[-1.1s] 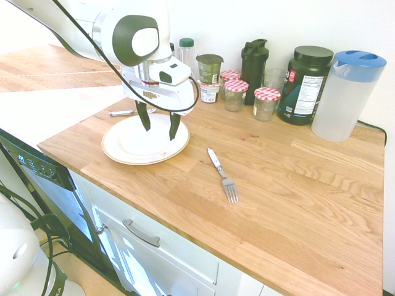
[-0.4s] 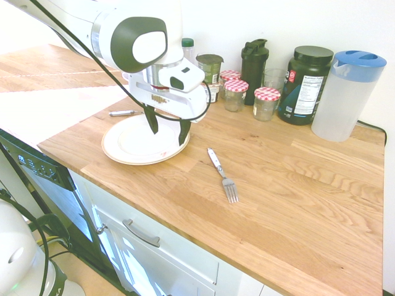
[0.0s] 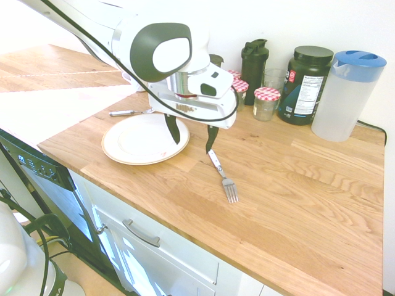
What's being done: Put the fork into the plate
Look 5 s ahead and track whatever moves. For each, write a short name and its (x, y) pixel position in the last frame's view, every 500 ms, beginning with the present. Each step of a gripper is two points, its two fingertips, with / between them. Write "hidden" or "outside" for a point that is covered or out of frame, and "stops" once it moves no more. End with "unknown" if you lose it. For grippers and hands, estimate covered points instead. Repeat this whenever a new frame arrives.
fork with white handle: (223, 176) (223, 176) (223, 176) (223, 176) (221, 176) (214, 175) (210, 168) (183, 147) (153, 127) (144, 124) (146, 127)
robot gripper: (177, 144)/(207, 154) (198, 154)/(230, 161) (201, 159)/(233, 165) (203, 163)/(227, 168) (210, 164)/(221, 166) (212, 165)/(219, 166) (210, 157)/(216, 158) (183, 135)/(190, 136) (155, 117)/(161, 117) (146, 115)/(152, 115) (148, 119)/(154, 119)

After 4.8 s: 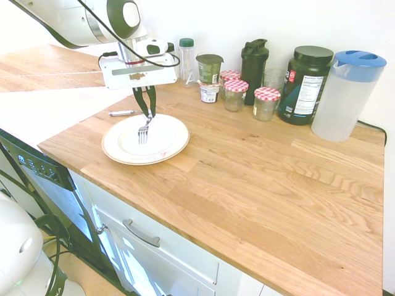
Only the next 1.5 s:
fork with white handle: (146, 126) (147, 129) (147, 131) (148, 134)

